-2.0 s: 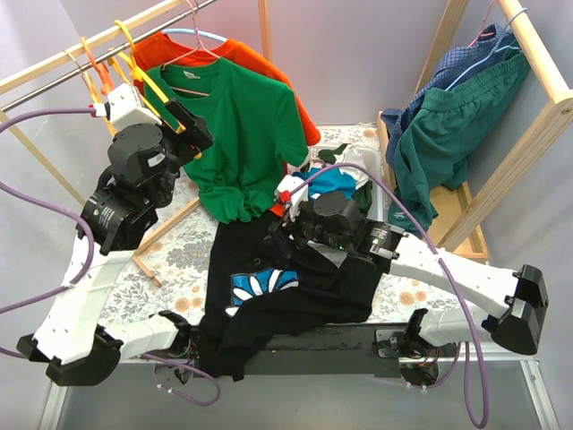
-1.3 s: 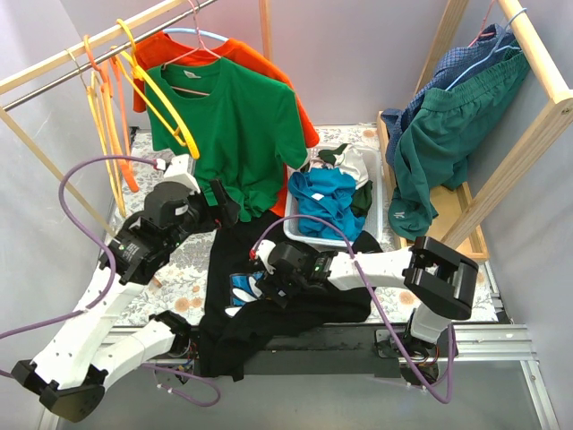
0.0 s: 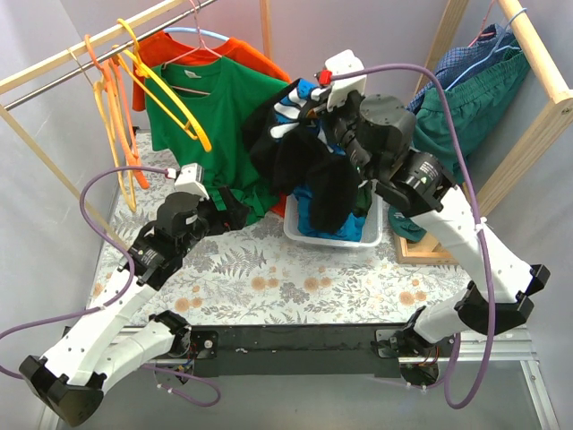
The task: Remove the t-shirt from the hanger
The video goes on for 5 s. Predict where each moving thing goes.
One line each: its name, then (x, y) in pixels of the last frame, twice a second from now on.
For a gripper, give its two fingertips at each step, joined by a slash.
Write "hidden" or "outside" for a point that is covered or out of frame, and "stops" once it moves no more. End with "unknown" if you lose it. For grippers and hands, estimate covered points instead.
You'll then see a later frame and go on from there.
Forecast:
black t-shirt with daisy print: (304, 154) (325, 182) (318, 167) (328, 177) (344, 194) (346, 195) (335, 196) (328, 199) (325, 200) (323, 202) (328, 202)
robot's left gripper: (218, 212)/(247, 207) (220, 215)/(248, 209) (226, 210)/(255, 204) (225, 209)/(253, 203) (226, 210)/(254, 205) (228, 211)/(256, 205) (232, 213)/(260, 208) (234, 213)/(263, 208) (229, 210)/(260, 209) (247, 210)/(277, 219) (262, 160)/(299, 165)
robot's right gripper: (325, 101)/(325, 101) (345, 135)/(345, 135) (329, 111)/(329, 111) (340, 142)/(340, 142) (401, 172)/(401, 172) (404, 174)/(404, 174) (355, 170)/(355, 170) (330, 188)/(330, 188) (318, 162)/(336, 157) (311, 202)/(311, 202) (318, 207)/(318, 207)

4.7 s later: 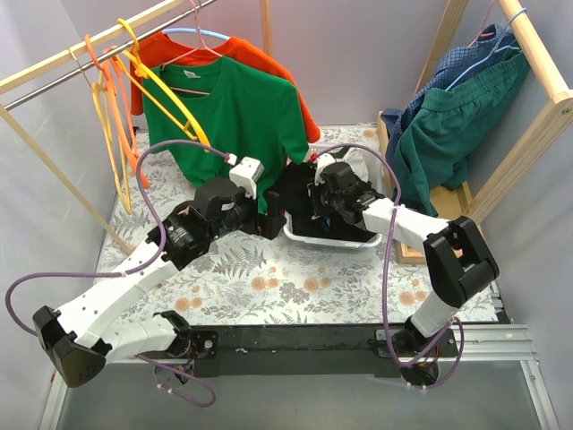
black t-shirt with daisy print: (322, 202) (331, 202) (339, 201) (344, 201) stops
green t-shirt: (229, 134) (229, 134) (229, 134) (229, 134) (229, 134) (229, 134) (229, 134) (228, 134) (222, 135) (216, 138) (215, 137)
pink wire hanger: (211, 72) (211, 72) (211, 72) (211, 72) (211, 72) (211, 72) (211, 72) (211, 72) (207, 72) (201, 74) (196, 73)
white laundry basket: (333, 195) (339, 195) (345, 195) stops
robot's left gripper: (255, 208)/(285, 219) (264, 136)/(302, 135) (264, 114)/(302, 107) (244, 163)/(281, 160) (242, 200)/(277, 201) (242, 215)/(276, 218) (243, 219)/(277, 222) (245, 220)/(279, 223) stops
robot's right gripper: (310, 204)/(310, 204) (319, 206)/(319, 206) (324, 190)/(342, 185) (314, 120)/(333, 107) (283, 113)/(294, 94) (276, 106)/(284, 88) (272, 113)/(280, 94) (270, 98)/(279, 75) (269, 105)/(276, 85) (264, 107)/(268, 96) (257, 106)/(257, 106)

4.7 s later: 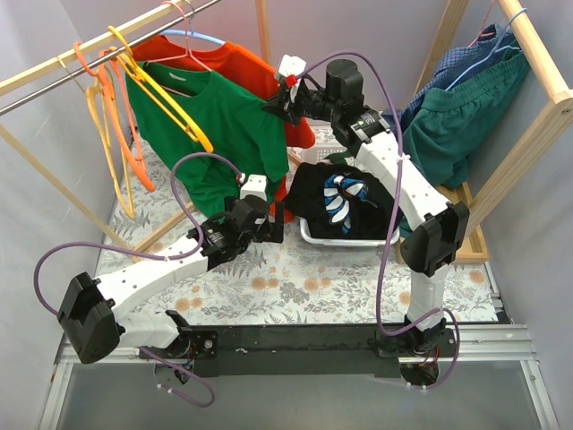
green t-shirt: (213, 139) (218, 135) (230, 132) (242, 130) (252, 137) (274, 174) (290, 205) (301, 228) (304, 233) (304, 237) (304, 241)
pink wire hanger: (196, 76) (195, 71) (206, 65) (218, 60) (229, 66) (257, 124) (268, 172) (278, 211) (283, 224) (282, 231) (281, 237)
robot's left gripper: (246, 221)/(280, 225) (245, 222)/(278, 225) (241, 222)/(274, 224) (239, 223)/(273, 224) (239, 223)/(272, 224) (235, 222)/(269, 227) (230, 215)/(264, 223) (233, 198)/(265, 215) (249, 203)/(277, 223) (268, 210)/(281, 224) (270, 221)/(273, 224)
robot's right gripper: (261, 106)/(261, 106) (257, 103)/(257, 103) (268, 80)/(268, 80) (269, 70)/(269, 70) (287, 66)/(287, 66) (318, 140)/(318, 140) (338, 197)/(338, 197) (336, 219)/(336, 219) (339, 230)/(339, 230) (340, 233)/(340, 233) (348, 224)/(349, 222)

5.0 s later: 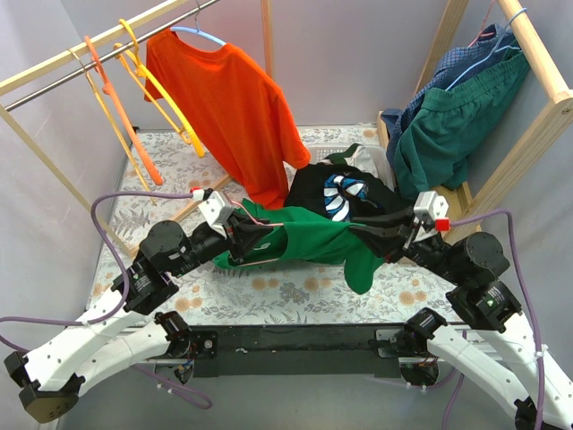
green t-shirt: (304, 241) (273, 233) (264, 237) (272, 233) (263, 239) (260, 246) (247, 274) (242, 284) stops
pink wire hanger: (281, 237) (255, 226) (244, 230) (229, 244) (216, 244) (213, 245) (232, 236) (249, 231) (257, 246) (263, 254) (264, 255)
robot's left gripper: (270, 222)/(272, 225) (242, 210)/(245, 213) (232, 215)/(235, 218) (226, 234)/(229, 237) (202, 237)/(205, 240) (196, 240)/(199, 243) (206, 227)/(209, 230) (248, 212)/(251, 215) (262, 224)/(264, 228) (266, 239)/(268, 243) (268, 239)/(269, 243)
robot's right gripper: (347, 225)/(351, 218) (339, 215)/(357, 197) (326, 177)/(326, 177) (358, 160)/(358, 160) (365, 149)/(365, 149) (348, 173)/(348, 173) (311, 214)/(311, 214) (293, 259)/(298, 247) (303, 219)/(307, 197) (295, 240)/(294, 226) (291, 245)/(288, 230)

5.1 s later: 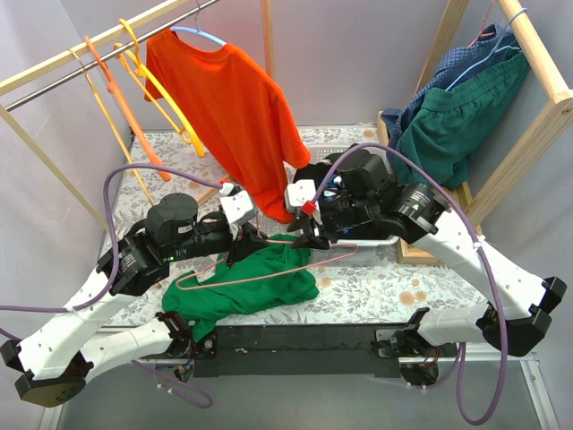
pink wire hanger: (264, 255) (263, 255) (256, 276) (256, 276) (254, 249) (268, 214) (257, 193) (239, 195) (230, 193) stops
robot's left gripper: (268, 239)/(269, 242) (265, 237)/(267, 241) (242, 238)/(259, 270) (248, 244)/(262, 276) (247, 233)/(265, 263) (227, 220)/(251, 246) (240, 227)/(263, 237) (256, 218)/(274, 225) (274, 223)/(292, 230) (289, 237)/(301, 242) (279, 232)/(305, 239)
robot's right gripper: (288, 246)/(286, 232) (278, 246)/(278, 246) (272, 242)/(272, 242) (273, 245)/(273, 245) (271, 233)/(271, 233) (285, 207)/(285, 207) (279, 191)/(279, 191) (258, 192)/(258, 192) (247, 193)/(247, 193) stops

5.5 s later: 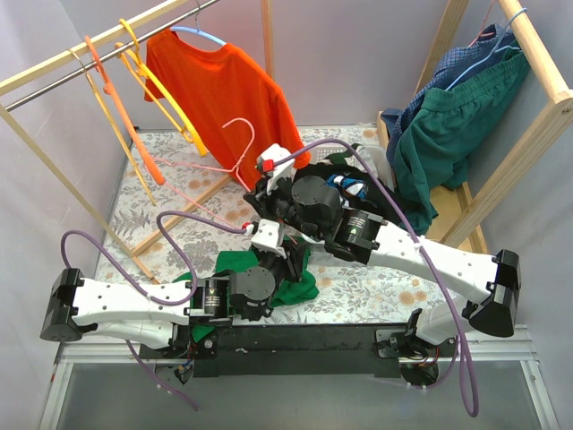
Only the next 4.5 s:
pink wire hanger: (229, 188) (232, 171) (237, 168) (237, 163) (209, 157) (128, 148) (105, 145) (99, 139) (138, 134) (208, 111)
thick yellow plastic hanger: (158, 90) (168, 84) stops
robot's left gripper: (299, 239)/(305, 241) (299, 237)/(301, 237) (303, 242)/(305, 243) (312, 242)/(315, 243) (285, 231)/(287, 232) (229, 211)/(231, 211) (217, 210)/(219, 210) (204, 201)/(206, 201) (246, 200)/(249, 201) (278, 183)/(280, 183)
robot's right gripper: (245, 194)/(245, 194) (245, 185)/(248, 183) (244, 204)/(262, 187) (304, 195)/(328, 176) (306, 203)/(331, 185) (302, 207)/(326, 189) (294, 210)/(317, 192) (286, 213)/(308, 194) (281, 212)/(303, 193) (295, 207)/(318, 188)

